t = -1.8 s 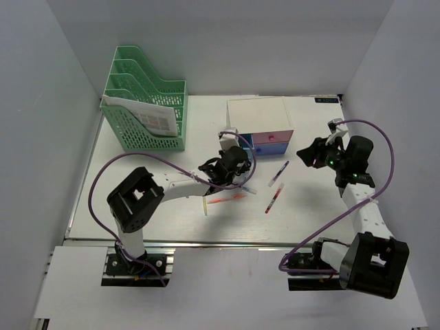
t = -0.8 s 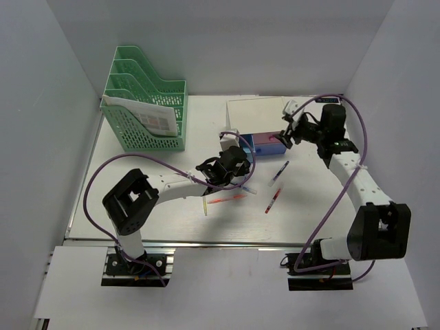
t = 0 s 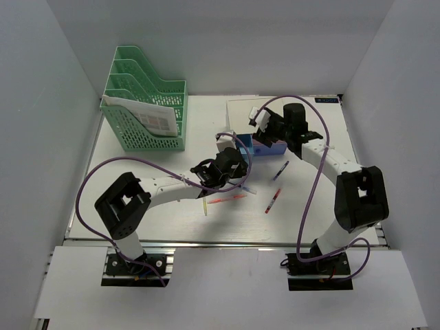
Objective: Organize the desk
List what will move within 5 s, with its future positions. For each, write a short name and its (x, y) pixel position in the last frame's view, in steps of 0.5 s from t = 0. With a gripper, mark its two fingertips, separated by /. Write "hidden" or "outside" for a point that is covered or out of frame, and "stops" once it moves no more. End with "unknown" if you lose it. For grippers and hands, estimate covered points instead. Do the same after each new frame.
pink highlighter: hidden hidden (144, 197) (144, 197) (144, 197) (144, 197) (144, 197) (149, 196) (158, 198) (185, 176) (219, 152)
robot's left gripper: (243, 164)/(246, 164) (245, 168)/(245, 168) (232, 170)/(241, 169) (188, 173)/(208, 172) (163, 187)/(177, 188) (148, 184)/(166, 182) (141, 188)/(156, 185) (148, 189)/(153, 187) (156, 190)/(158, 190) (182, 175)/(183, 175) (221, 140)/(222, 140)
robot's right gripper: (257, 135)/(263, 121) (256, 129)/(262, 118) (256, 131)/(266, 114) (274, 134)/(274, 134) (272, 177)/(282, 168) (276, 175)/(283, 169) (277, 174)/(284, 168) (277, 174)/(284, 168) (278, 174)/(287, 167) (287, 170)/(287, 170) (294, 167)/(294, 167)

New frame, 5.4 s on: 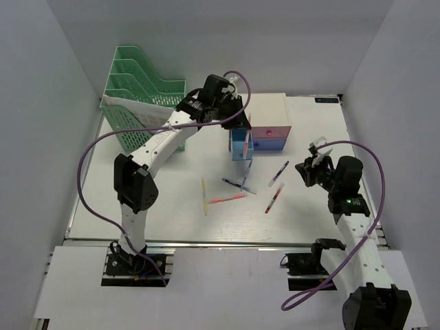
pink highlighter: (247, 137) (244, 133) (243, 124) (242, 125) (239, 154) (242, 153) (243, 132) (245, 120) (250, 134) (251, 142) (245, 136)
robot's left gripper: (248, 127)/(249, 127) (239, 129)/(241, 129) (245, 119)/(246, 120) (247, 105)/(249, 105) (239, 149)/(241, 149) (243, 147)/(244, 147) (248, 116)/(250, 116) (243, 123)/(244, 124) (256, 135)/(256, 137) (257, 146)/(257, 147) (248, 139)/(248, 141)

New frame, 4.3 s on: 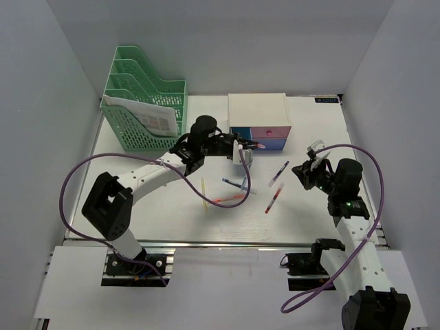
pink highlighter: (252, 144) (247, 138) (242, 133) (241, 138) (236, 140) stops
robot's left gripper: (258, 144)/(257, 146) (251, 144)/(251, 146) (248, 129)/(247, 136) (241, 115)/(244, 133) (194, 140)/(212, 151) (186, 173)/(197, 176) (141, 166)/(158, 165) (130, 169)/(147, 166) stops
robot's right gripper: (293, 168)/(293, 168) (293, 168)/(293, 168) (293, 168)/(294, 168) (292, 169)/(294, 168) (282, 180)/(289, 172) (255, 202)/(254, 193) (219, 196)/(216, 186) (216, 204)/(212, 193) (219, 205)/(216, 196) (219, 202)/(219, 201) (220, 210)/(220, 209)

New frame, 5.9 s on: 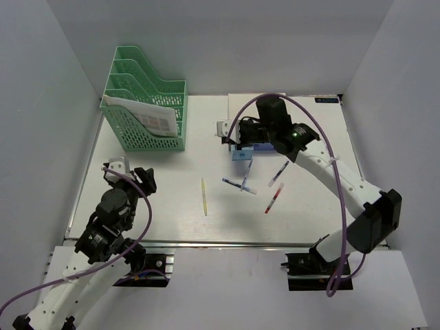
orange highlighter: hidden (240, 125) (239, 136) (242, 137) (242, 138) (245, 138) (245, 138) (245, 138) (245, 138) (245, 138) hidden
robot's left gripper: (133, 170)/(151, 168) (136, 171)/(154, 169) (137, 171)/(155, 170) (137, 171)/(155, 170) (159, 175)/(177, 177) (191, 173)/(196, 174) (193, 193)/(208, 193) (194, 205)/(206, 204) (200, 202)/(209, 201) (207, 202)/(208, 202) (230, 171)/(231, 171)
robot's right gripper: (224, 135)/(224, 134) (232, 125)/(232, 124) (229, 136)/(229, 135) (236, 136)/(236, 134) (245, 132)/(245, 131) (259, 172)/(267, 156) (278, 160)/(278, 160) (281, 159)/(281, 159) stops

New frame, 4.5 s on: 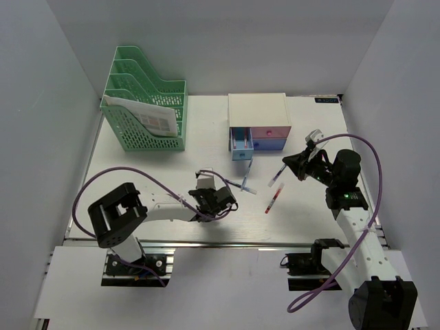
robot's left gripper: (206, 203)/(208, 202) (232, 167)/(234, 167) (245, 145)/(247, 145) (236, 140)/(238, 140) (236, 145)/(238, 145) (236, 144)/(238, 144) (234, 132)/(247, 131) (213, 144)/(213, 144) (187, 184)/(200, 187) (191, 181)/(199, 183) (182, 184)/(192, 186)
robot's right gripper: (283, 158)/(283, 158) (284, 157)/(284, 157) (285, 157)/(285, 157) (285, 157)/(285, 157) (285, 158)/(285, 157) (285, 157)/(285, 157) (285, 159)/(285, 159) (274, 177)/(274, 177) (265, 182)/(270, 170) (262, 164)/(262, 164) (257, 173)/(263, 171)

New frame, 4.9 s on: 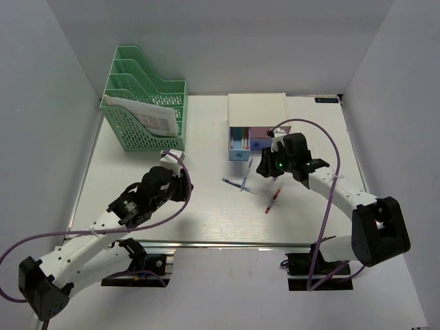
light blue highlighter: (247, 175) (247, 175) (247, 174) (250, 174) (252, 173) (255, 168) (265, 161) (263, 147) (257, 140) (251, 136) (247, 139)
robot's right gripper: (257, 170)/(263, 169) (249, 177)/(257, 176) (244, 178)/(253, 178) (243, 180)/(251, 180) (253, 178)/(254, 178) (256, 171)/(257, 171) (270, 170)/(271, 170) (272, 158)/(273, 158) (260, 145)/(261, 145) (255, 141)/(257, 140) (252, 143)/(253, 143)

